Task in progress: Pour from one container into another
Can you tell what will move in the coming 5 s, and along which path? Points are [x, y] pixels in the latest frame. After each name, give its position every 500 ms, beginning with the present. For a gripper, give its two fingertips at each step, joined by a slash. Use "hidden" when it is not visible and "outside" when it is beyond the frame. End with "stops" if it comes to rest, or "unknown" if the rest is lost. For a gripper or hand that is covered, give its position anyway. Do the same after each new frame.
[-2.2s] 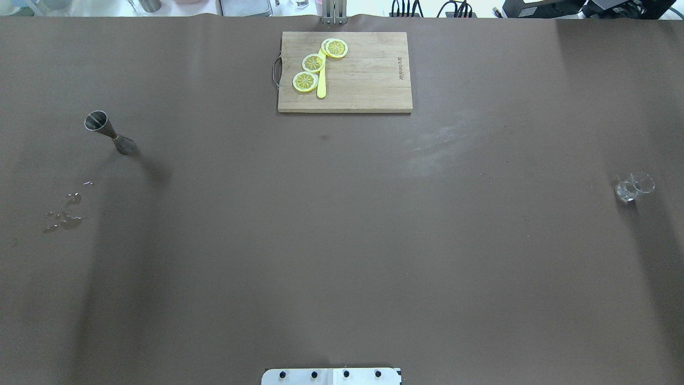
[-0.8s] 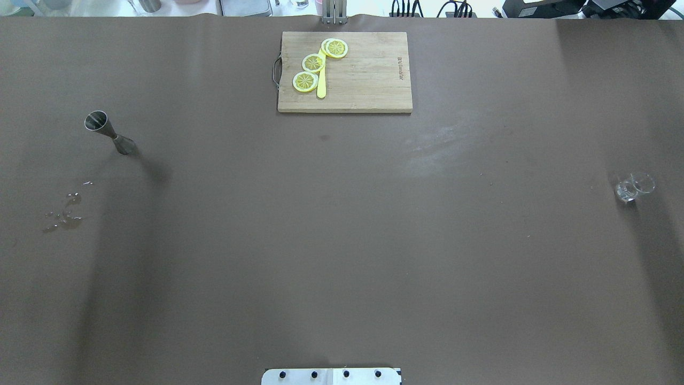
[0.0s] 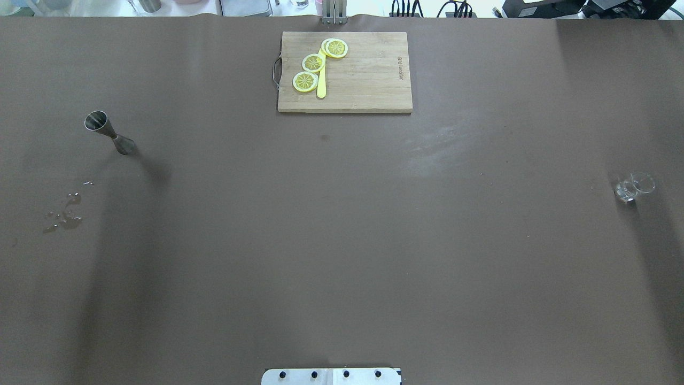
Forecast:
robot's left gripper: outside outside outside outside outside outside outside/[11, 116] [17, 136]/[62, 121] [37, 126]/[81, 111] [51, 109]/[93, 93] [66, 110]/[106, 93]

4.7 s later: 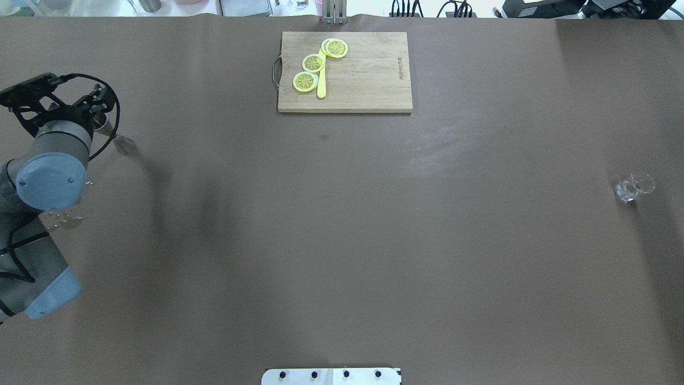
robot's left gripper: [59, 106]/[99, 90] [71, 115]/[111, 99] [78, 125]/[117, 109] [89, 129]/[126, 114] [98, 136]/[134, 122] [98, 137]/[133, 124] [99, 136]/[128, 124] [97, 136]/[126, 124] [96, 138]/[125, 125] [103, 134]/[121, 127] [110, 131]/[118, 127]
robot's right gripper: outside outside outside outside outside [681, 204]/outside [672, 194]/outside [655, 178]/[679, 154] [652, 190]/[672, 164] [643, 198]/[660, 171] [638, 192]/[656, 166]

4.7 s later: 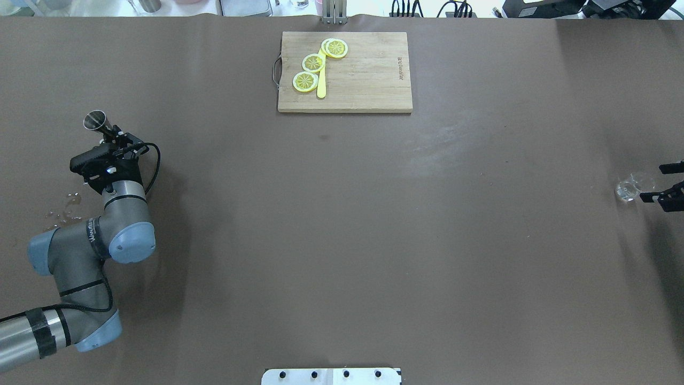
steel jigger: [109, 132] [116, 134] [124, 136] [131, 138] [157, 145] [192, 153] [237, 168] [290, 177] [340, 166] [374, 144] [408, 129]
robot's left gripper: [109, 131]/[117, 128] [110, 129]/[118, 126] [111, 127]/[119, 124] [133, 139]/[141, 136] [157, 150]/[166, 150] [190, 156]/[199, 159] [235, 176]/[242, 181] [284, 182]/[289, 190] [336, 171]/[338, 180] [367, 149]/[368, 158] [399, 136]/[400, 145]
robot's right gripper: [642, 197]/[659, 170] [636, 192]/[654, 167] [627, 196]/[645, 171] [621, 196]/[638, 170] [624, 198]/[640, 172] [627, 197]/[645, 172] [622, 188]/[641, 164] [620, 190]/[638, 166] [618, 198]/[635, 173] [615, 196]/[628, 178] [615, 195]/[624, 181]

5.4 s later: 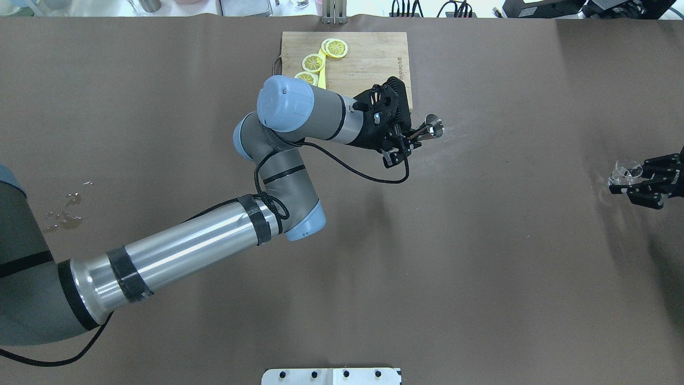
steel jigger: [429, 128] [451, 143] [469, 161] [473, 171] [473, 172] [470, 173] [463, 174] [458, 174] stops
small clear glass cup: [625, 176] [598, 161] [561, 147] [534, 134] [536, 130] [530, 122] [514, 134] [508, 143] [518, 137] [519, 135] [511, 151]
robot's left gripper: [417, 137]/[419, 145] [442, 150]/[444, 159] [458, 166]/[460, 175] [463, 176]/[465, 185] [462, 177]/[464, 186] [460, 177]/[462, 186] [454, 178]/[456, 186] stops
robot's right gripper: [610, 188]/[617, 174] [583, 176]/[587, 160] [547, 165]/[548, 148] [521, 155]/[520, 138] [527, 151]/[524, 135] [520, 144]/[517, 128] [501, 155]/[500, 139] [498, 169]/[497, 154] [507, 160]/[509, 143] [509, 147]/[512, 127] [505, 175]/[509, 154]

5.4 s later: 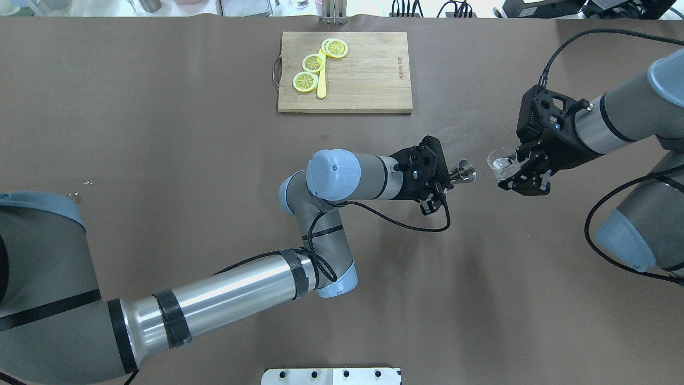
small clear glass cup: [504, 164] [500, 166] [496, 169] [491, 170] [484, 165] [481, 168] [479, 173] [478, 174] [478, 175] stops
robot's right gripper: [500, 187]/[504, 166] [496, 199]/[499, 179] [492, 198]/[495, 179] [491, 197]/[493, 179] [484, 193]/[487, 176] [481, 194]/[483, 178] [479, 200]/[482, 184] [479, 200]/[482, 185] [479, 200]/[483, 185] [483, 202]/[487, 187] [486, 202]/[489, 187]

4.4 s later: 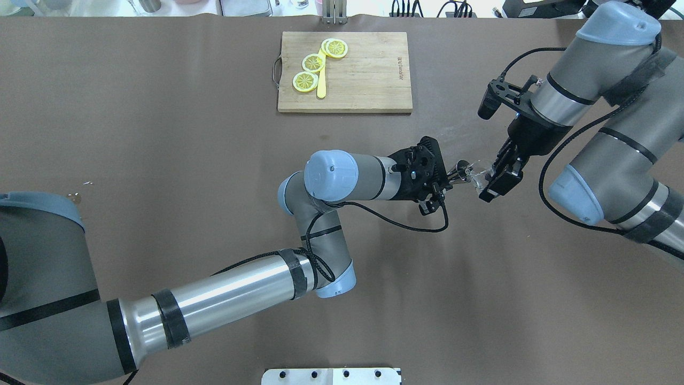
steel jigger: [456, 174] [456, 175] [456, 176] [456, 176] [456, 176] [458, 176] [460, 176] [464, 176] [468, 175] [472, 173] [457, 168]
small clear glass cup: [480, 175] [483, 175] [482, 174] [483, 172] [483, 171] [490, 163] [506, 157] [530, 155] [571, 142] [624, 129] [645, 133]
robot's right gripper: [482, 202]/[486, 187] [487, 203]/[490, 188] [484, 200]/[487, 185] [487, 199]/[490, 185] [486, 198]/[490, 184] [491, 190]/[495, 175] [504, 185]/[507, 167] [527, 183]/[529, 165] [568, 166]/[570, 148] [617, 149]/[620, 131] [639, 149]/[643, 131]

